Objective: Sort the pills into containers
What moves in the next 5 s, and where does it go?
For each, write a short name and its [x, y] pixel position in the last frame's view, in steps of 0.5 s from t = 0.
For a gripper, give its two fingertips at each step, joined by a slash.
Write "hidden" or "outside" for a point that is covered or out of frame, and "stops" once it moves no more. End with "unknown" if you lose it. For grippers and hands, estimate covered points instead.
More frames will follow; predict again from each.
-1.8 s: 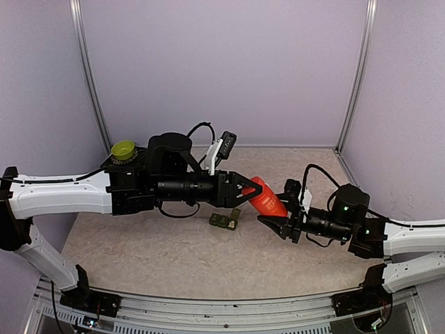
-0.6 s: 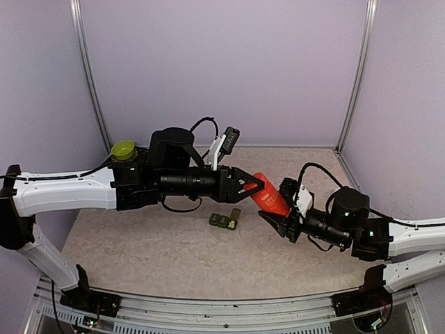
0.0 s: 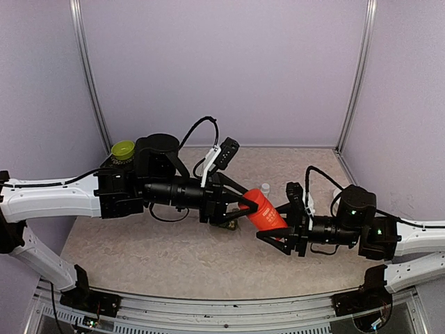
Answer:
red pill bottle: [264, 213] [265, 214] [268, 210] [261, 207] [256, 204] [250, 203] [249, 205] [250, 207] [254, 203] [256, 202] [250, 209]
robot's left gripper: [251, 197]/[257, 208] [249, 204]/[256, 232] [241, 184]/[251, 205] [244, 181]/[256, 195] [246, 183]/[258, 197] [244, 184]/[258, 197] [245, 188]/[260, 202] [239, 177]/[254, 190] [236, 173]/[251, 186] [241, 179]/[255, 193] [243, 181]/[257, 195]
robot's right gripper: [258, 235]/[262, 217] [260, 246]/[259, 228] [264, 230]/[267, 212] [254, 227]/[260, 210] [254, 221]/[260, 204] [242, 221]/[249, 205] [233, 233]/[238, 217] [248, 222]/[252, 204] [251, 219]/[257, 203] [250, 219]/[257, 203] [243, 225]/[250, 209]

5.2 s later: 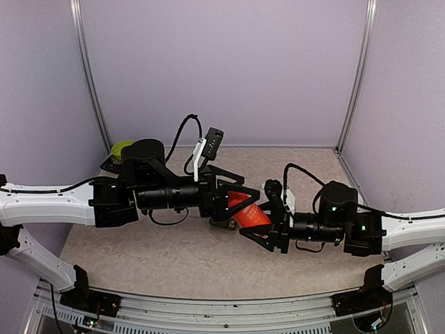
red pill bottle: [248, 212] [248, 209] [262, 194] [258, 197] [250, 203] [243, 208] [243, 207] [248, 203] [253, 200] [254, 198] [259, 203]
robot's left gripper: [244, 181]/[259, 195] [245, 177]/[260, 191] [232, 170]/[249, 178] [241, 183]/[258, 193] [241, 182]/[257, 192] [242, 184]/[260, 196] [240, 182]/[259, 192] [228, 177]/[249, 177] [236, 180]/[254, 179] [239, 181]/[250, 181] [247, 178]/[256, 183]
robot's right gripper: [241, 229]/[247, 212] [240, 231]/[245, 214] [255, 213]/[262, 196] [251, 215]/[259, 199] [246, 219]/[254, 202] [237, 224]/[244, 208] [235, 224]/[241, 207] [246, 216]/[254, 199] [248, 216]/[257, 199] [248, 215]/[258, 199] [253, 217]/[260, 202]

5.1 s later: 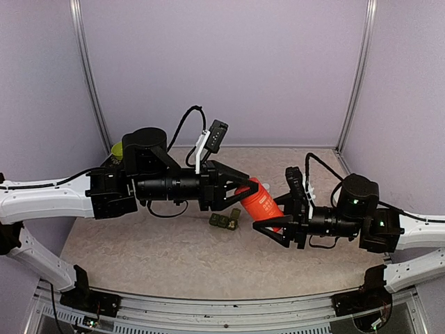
red pill bottle: [260, 204] [262, 216] [260, 208] [259, 199] [263, 198] [262, 198] [263, 200] [265, 203] [263, 210] [260, 218] [259, 221]
robot's left gripper: [249, 180]/[257, 188] [254, 189]/[255, 205] [244, 187]/[244, 215] [241, 172]/[258, 173] [240, 184]/[261, 179] [240, 185]/[258, 179] [246, 185]/[256, 181] [253, 186]/[262, 187] [251, 187]/[254, 199] [252, 194]/[249, 218] [257, 198]/[256, 222]
robot's right gripper: [255, 223]/[259, 208] [261, 239]/[255, 223] [260, 232]/[256, 217] [254, 218]/[262, 204] [257, 215]/[267, 200] [257, 215]/[267, 200] [256, 215]/[267, 200] [262, 219]/[270, 204] [259, 233]/[257, 218] [259, 244]/[255, 229] [257, 243]/[255, 228]

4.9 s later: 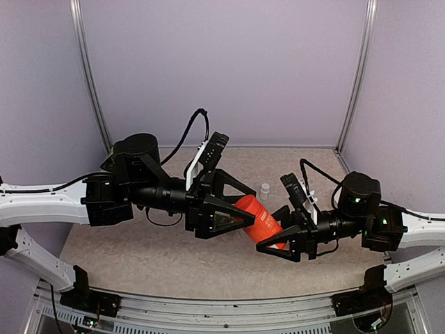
red pill bottle: [259, 222] [260, 219] [259, 210] [213, 180] [180, 189] [171, 193] [165, 189] stops
robot's left gripper: [255, 196]/[254, 220] [259, 206]/[260, 224] [255, 196]/[258, 209] [204, 171]/[217, 174] [170, 182]/[184, 183] [165, 188]/[179, 190] [155, 184]/[178, 184] [173, 175]/[200, 176] [193, 210]/[216, 216] [198, 215]/[221, 221] [198, 218]/[221, 224]
robot's right gripper: [257, 245]/[254, 229] [258, 241]/[256, 225] [259, 235]/[261, 213] [266, 220]/[284, 198] [268, 220]/[289, 201] [268, 222]/[289, 203] [264, 229]/[284, 210] [253, 226]/[270, 217] [241, 225]/[254, 223] [237, 218]/[248, 221] [233, 212]/[244, 215]

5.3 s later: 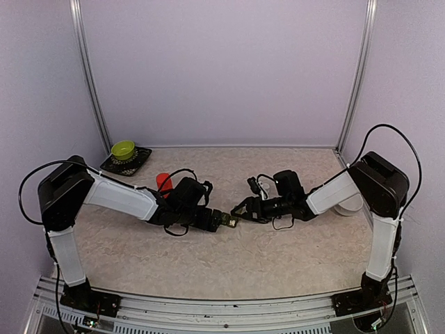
robot's left gripper: [198, 215]/[221, 221] [201, 212]/[223, 216] [206, 211]/[224, 214] [207, 210]/[224, 213] [207, 210]/[224, 213] [206, 210]/[223, 213] [206, 210]/[223, 213] [206, 210]/[223, 213] [205, 210]/[222, 213] [197, 207]/[221, 211] [187, 208]/[211, 210]
robot's right gripper: [233, 212]/[243, 216] [232, 210]/[242, 213] [232, 208]/[241, 212] [233, 208]/[239, 210] [233, 213]/[237, 214] [231, 220]/[232, 220] [228, 220]/[229, 220] [229, 223]/[229, 223] [230, 223]/[232, 223] [233, 207]/[240, 197] [233, 226]/[239, 209]

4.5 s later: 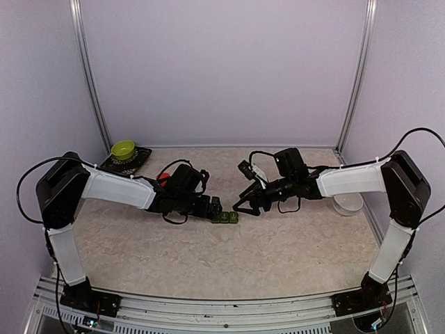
robot's left gripper: [196, 206]/[221, 210] [186, 209]/[210, 211] [184, 213]/[209, 216] [193, 218]/[214, 221] [193, 217]/[214, 221] [195, 216]/[215, 219] [198, 215]/[216, 218] [198, 217]/[214, 219] stops
robot's right gripper: [234, 209]/[240, 198] [234, 227]/[239, 210] [233, 228]/[239, 213] [237, 219]/[244, 210] [233, 219]/[238, 213] [232, 220]/[236, 217] [231, 219]/[235, 217] [228, 219]/[232, 217] [227, 219]/[231, 217] stops

